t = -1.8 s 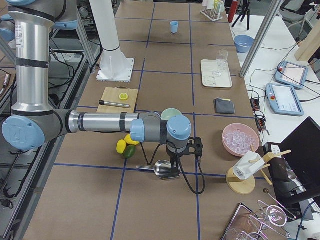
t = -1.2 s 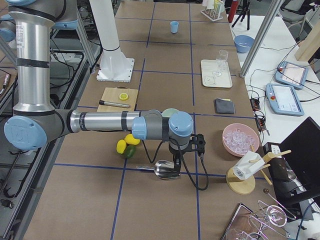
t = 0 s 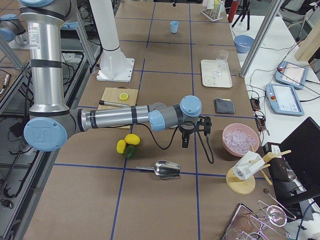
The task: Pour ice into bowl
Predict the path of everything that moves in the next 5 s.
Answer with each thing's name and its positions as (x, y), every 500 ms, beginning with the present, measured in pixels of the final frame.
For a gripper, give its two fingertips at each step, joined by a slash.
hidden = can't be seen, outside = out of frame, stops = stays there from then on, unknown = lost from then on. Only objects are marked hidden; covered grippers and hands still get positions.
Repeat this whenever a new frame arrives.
pale green bowl: (171, 117) (171, 118) (171, 116) (171, 112) (170, 107) (170, 97) (170, 76) (171, 57) (172, 56) stops
robot's left gripper: (176, 3)/(174, 6) (172, 1)/(171, 6) (172, 0)/(170, 5) (171, 1)/(170, 6) (170, 6)/(169, 11) (166, 15)/(166, 19) (166, 16)/(166, 21) (168, 16)/(168, 22) (170, 16)/(170, 22) (171, 19)/(171, 25) (171, 22)/(172, 28)
robot's right gripper: (185, 129)/(184, 144) (177, 123)/(175, 136) (170, 120)/(169, 133) (168, 123)/(167, 132) (167, 124)/(167, 125) (171, 102)/(170, 103) (169, 75)/(169, 75) (168, 62)/(168, 63) (170, 60)/(170, 60) (171, 60)/(171, 60) (173, 51)/(171, 59)

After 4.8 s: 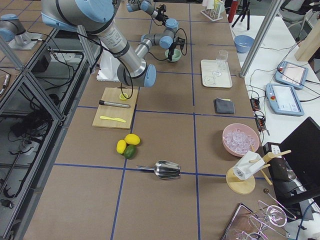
light blue cup: (174, 27) hidden hidden hidden hidden hidden (179, 23) (180, 26) (182, 29) (182, 31) (180, 32)
robot's left gripper: (171, 22)/(171, 27) (171, 23)/(172, 29) (172, 26)/(173, 31) (173, 26)/(173, 31) (173, 25)/(174, 31) (174, 25)/(175, 31) (179, 25)/(179, 29) (184, 22)/(184, 28) (184, 29)/(183, 34) (186, 32)/(184, 38) (186, 30)/(184, 36)
robot's right gripper: (172, 55)/(171, 60) (176, 49)/(173, 57) (177, 46)/(175, 54) (177, 47)/(176, 54) (176, 51)/(174, 59) (176, 55)/(174, 63) (175, 57)/(174, 65) (174, 58)/(173, 67) (171, 63)/(170, 72) stops

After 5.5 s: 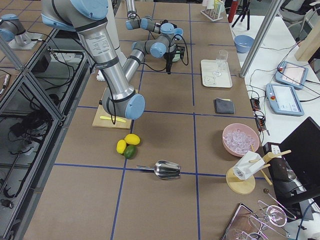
robot's left gripper: (181, 32)/(179, 39) (180, 35)/(178, 43) (181, 34)/(179, 42) (181, 34)/(179, 40) (181, 34)/(179, 39) (181, 33)/(180, 38) (181, 33)/(180, 37) (181, 32)/(180, 36) (182, 29)/(180, 33) (181, 28)/(178, 33) (182, 25)/(178, 31)

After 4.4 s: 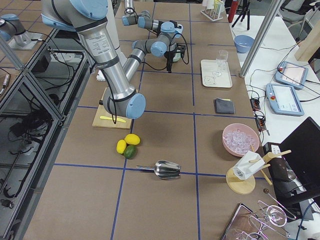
light blue cup: (178, 32) (176, 27) (175, 23) (175, 20) (176, 20) (177, 20) (177, 22) (176, 25) (175, 27) stops
robot's left gripper: (181, 28)/(178, 33) (182, 25)/(178, 32) (180, 22)/(176, 29) (178, 19)/(175, 25) (178, 19)/(176, 24) (179, 19)/(178, 23) (179, 22)/(179, 26) (178, 25)/(177, 29) (177, 26)/(176, 30) (176, 25)/(175, 30) (174, 21)/(172, 26)

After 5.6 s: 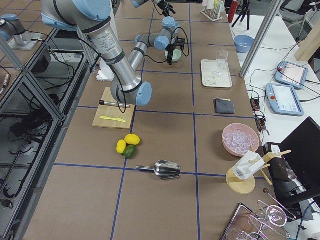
pale green bowl: (173, 55) (173, 55) (173, 55) (173, 54) (174, 50) (174, 55) (174, 77) (174, 98) (173, 114) (173, 124) (173, 124)
robot's left gripper: (175, 14)/(172, 19) (179, 9)/(175, 15) (182, 7)/(178, 13) (183, 7)/(180, 13) outside/(188, 6) outside outside stops
robot's right gripper: (172, 56)/(170, 65) (174, 53)/(173, 61) (174, 56)/(173, 63) (172, 60)/(171, 63) (171, 57)/(171, 58) (174, 57)/(174, 58) (175, 77)/(175, 78) (173, 105)/(173, 106) (173, 126)/(173, 127) (171, 132)/(171, 134) (174, 131)/(173, 143)

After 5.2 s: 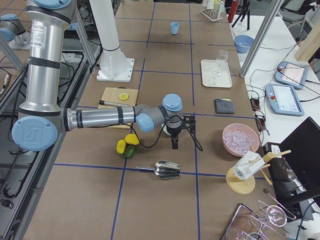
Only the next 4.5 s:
robot's right gripper: (175, 134)/(176, 148) (175, 143)/(178, 159) (169, 150)/(172, 168) (168, 154)/(171, 172) (168, 155)/(169, 174) (168, 155)/(168, 174) (170, 155)/(169, 174) (174, 155)/(172, 174) (176, 155)/(173, 173) (176, 154)/(174, 173)

